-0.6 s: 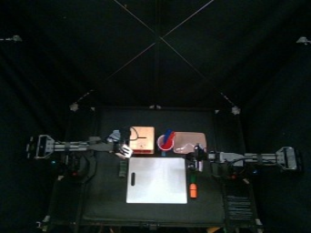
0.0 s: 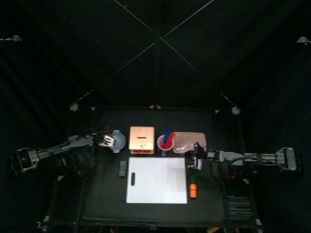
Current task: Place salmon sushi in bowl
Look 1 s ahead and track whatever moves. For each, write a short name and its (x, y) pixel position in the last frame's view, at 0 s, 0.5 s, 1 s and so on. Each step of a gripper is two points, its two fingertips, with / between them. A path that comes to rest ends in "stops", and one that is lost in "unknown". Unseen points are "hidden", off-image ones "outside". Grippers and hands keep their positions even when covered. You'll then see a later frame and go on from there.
robot's left gripper: (111, 139)/(118, 142) (113, 138)/(122, 142) (121, 135)/(126, 143)

